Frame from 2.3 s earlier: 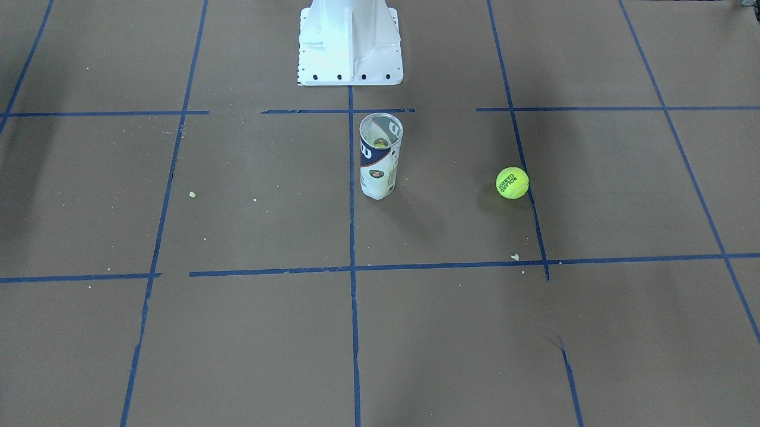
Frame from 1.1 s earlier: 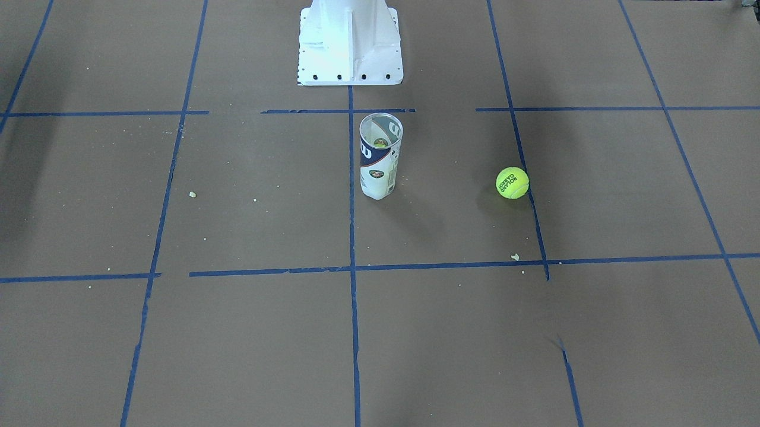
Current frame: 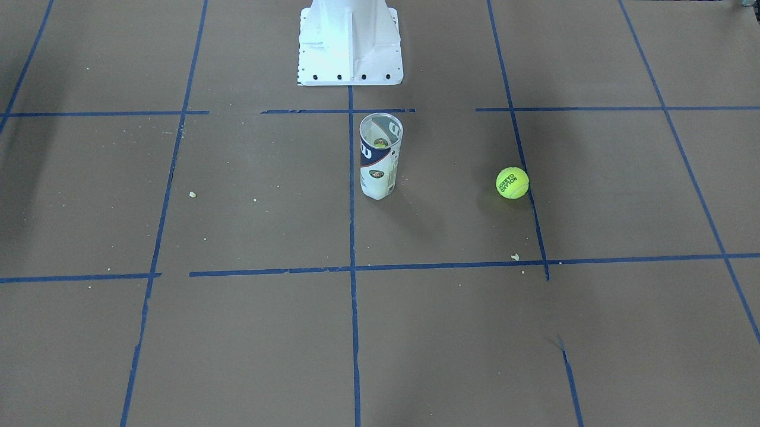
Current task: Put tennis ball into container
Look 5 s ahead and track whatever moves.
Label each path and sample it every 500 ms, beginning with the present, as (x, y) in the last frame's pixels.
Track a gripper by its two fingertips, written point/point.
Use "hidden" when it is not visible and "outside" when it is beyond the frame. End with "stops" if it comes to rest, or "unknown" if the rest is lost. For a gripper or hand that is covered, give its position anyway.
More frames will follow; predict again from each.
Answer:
yellow-green tennis ball: (512, 183) (512, 183) (512, 183) (512, 183) (512, 183) (512, 183) (512, 183) (510, 173) (506, 160) (491, 132) (445, 113)
robot's left gripper: outside outside (755, 173)/(704, 165) (656, 181)/(611, 178) (571, 180)/(531, 180) (536, 181)/(498, 184) (533, 182)/(496, 185) (526, 182)/(495, 185) (516, 171)/(490, 172) (507, 134)/(477, 136) (455, 110)/(422, 115)

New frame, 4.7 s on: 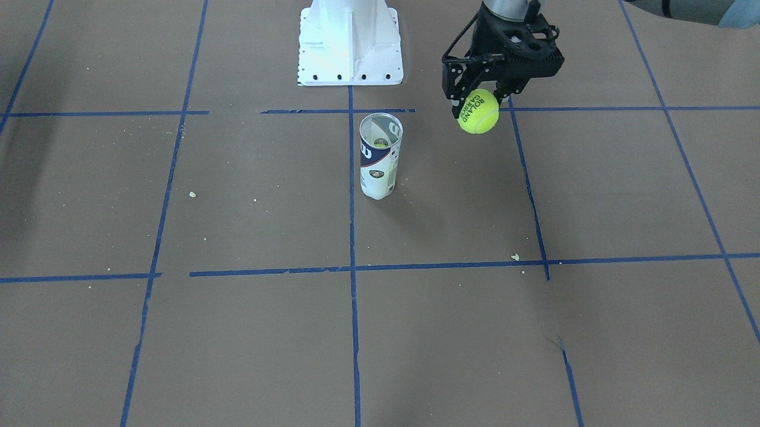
yellow-green tennis ball: (477, 111) (422, 114) (389, 114) (382, 133) stops
robot's left gripper: (489, 115)/(457, 118) (428, 115)/(395, 121) (403, 114)/(371, 119) (406, 111)/(365, 117) (411, 105)/(362, 112) (469, 134)/(417, 133) (639, 180)/(584, 170) outside/(759, 161) outside outside outside

